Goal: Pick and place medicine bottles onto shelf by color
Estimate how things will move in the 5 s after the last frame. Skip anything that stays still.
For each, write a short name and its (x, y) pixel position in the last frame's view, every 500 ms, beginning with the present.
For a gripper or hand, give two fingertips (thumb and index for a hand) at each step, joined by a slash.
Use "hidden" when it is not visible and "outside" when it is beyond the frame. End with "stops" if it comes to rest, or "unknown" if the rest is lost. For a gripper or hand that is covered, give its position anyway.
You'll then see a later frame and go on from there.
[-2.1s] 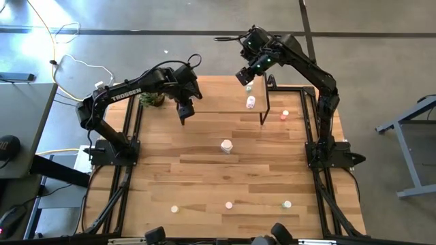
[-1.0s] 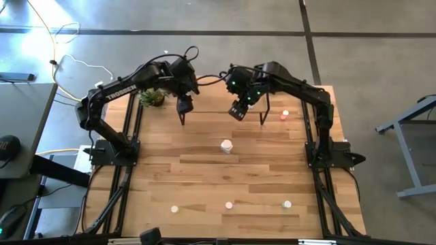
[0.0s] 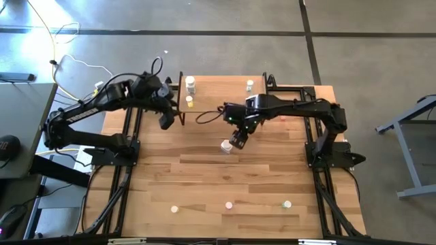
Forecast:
large white medicine bottle: (226, 146) (226, 146) (226, 146) (226, 146) hidden (225, 142) (219, 121) (222, 92) (232, 81) (233, 84) (234, 87)
robot's left gripper: (179, 106)/(181, 113) (181, 113)/(183, 120) (181, 115)/(183, 122) (181, 115)/(183, 122) (181, 113)/(183, 120) (181, 113)/(183, 120) (180, 111)/(183, 118) (181, 105)/(184, 113) (181, 100)/(184, 108) stops
robot's right gripper: (238, 138)/(242, 131) (233, 152)/(237, 144) (225, 151)/(229, 141) (225, 148)/(229, 138) (226, 147)/(228, 141) (225, 145)/(227, 139) (219, 123)/(220, 117) (223, 91)/(225, 83) (235, 83)/(235, 75) (238, 90)/(237, 83) (237, 91)/(236, 85)

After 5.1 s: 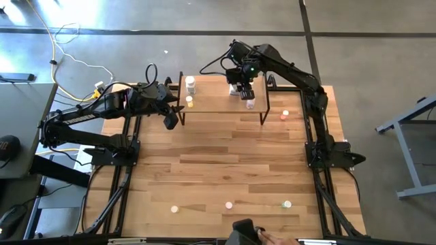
robot's left gripper: (180, 99)/(184, 106) (180, 99)/(184, 106) (180, 99)/(184, 106) (182, 104)/(185, 111) (184, 119)/(186, 127) (179, 149)/(179, 160) (175, 170)/(172, 182) (174, 173)/(171, 185) (173, 184)/(169, 196) (173, 195)/(170, 207) (176, 202)/(173, 214)
robot's right gripper: (237, 91)/(236, 84) (237, 91)/(235, 82) (235, 88)/(234, 79) (236, 86)/(236, 77) (230, 91)/(234, 82) (230, 92)/(235, 84) (230, 120)/(236, 112) (236, 159)/(241, 150) (231, 162)/(237, 153) (228, 146)/(235, 138) (229, 138)/(236, 130)

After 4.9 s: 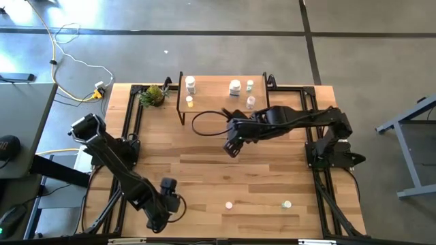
small yellow bottle with white cap: hidden hidden hidden hidden (191, 164) (195, 123) (198, 85) (204, 83) (206, 90) stops
hand on the left: outside outside outside outside outside outside outside (157, 243)/(156, 235) (162, 242)/(166, 232) stops
robot's left gripper: (176, 201)/(172, 213) (177, 204)/(174, 216) (177, 206)/(176, 212) (185, 196)/(183, 201) (192, 161)/(191, 167) (195, 120)/(195, 126) (197, 82)/(198, 88) (203, 79)/(204, 84) (207, 86)/(208, 91) (208, 86)/(209, 91) (207, 90)/(207, 94)
robot's right gripper: (229, 139)/(236, 131) (230, 138)/(237, 130) (230, 138)/(237, 130) (231, 131)/(238, 123) (235, 118)/(242, 110) (235, 107)/(243, 100) (237, 98)/(246, 92) stops

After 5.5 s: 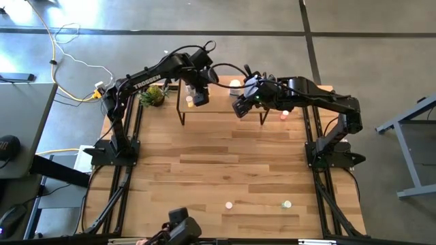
robot's left gripper: (207, 88)/(208, 95) (205, 83)/(206, 91) (206, 89)/(207, 97) (209, 104)/(209, 111) (210, 115)/(210, 122) (209, 124)/(208, 132) (210, 129)/(209, 137) (210, 129)/(209, 137) (209, 127)/(209, 135) (207, 121)/(207, 129) (203, 121)/(203, 129)
robot's right gripper: (238, 97)/(247, 91) (237, 112)/(245, 105) (252, 131)/(260, 125) (264, 160)/(272, 156) (274, 179)/(282, 176) (282, 200)/(293, 196) (282, 203)/(292, 200) (284, 205)/(291, 202) (284, 206)/(288, 205) (275, 207)/(279, 205) (255, 187)/(259, 185)

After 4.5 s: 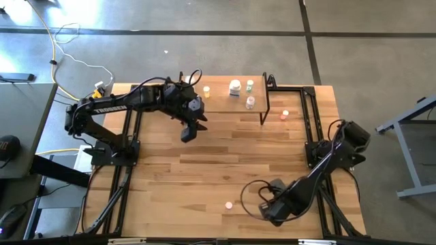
small green bottle with white cap: hidden hidden (236, 146) hidden hidden hidden hidden hidden hidden hidden (260, 89)
robot's left gripper: (207, 121)/(207, 129) (203, 121)/(203, 129) (202, 113)/(202, 120) (200, 105)/(201, 113) (198, 101)/(199, 108) stops
robot's right gripper: (275, 207)/(279, 205) (255, 187)/(259, 185) (241, 145)/(244, 142) (241, 98)/(244, 95) (263, 80)/(266, 77) (262, 87)/(265, 84) (260, 90)/(262, 87) (260, 90)/(263, 87) (260, 90)/(264, 85) (260, 89)/(264, 85) (264, 85)/(268, 80)

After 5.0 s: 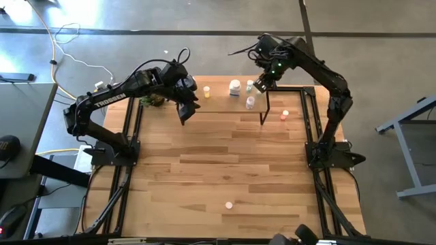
robot's left gripper: (198, 101)/(200, 107) (201, 117)/(202, 124) (209, 157)/(207, 166) (207, 178)/(204, 186) (215, 183)/(212, 195) (228, 195)/(223, 207) (229, 196)/(225, 208) (231, 198)/(226, 209) (231, 199)/(227, 210) stops
robot's right gripper: (264, 85)/(268, 80) (268, 82)/(274, 78) (267, 93)/(273, 90) (263, 100)/(268, 96) stops

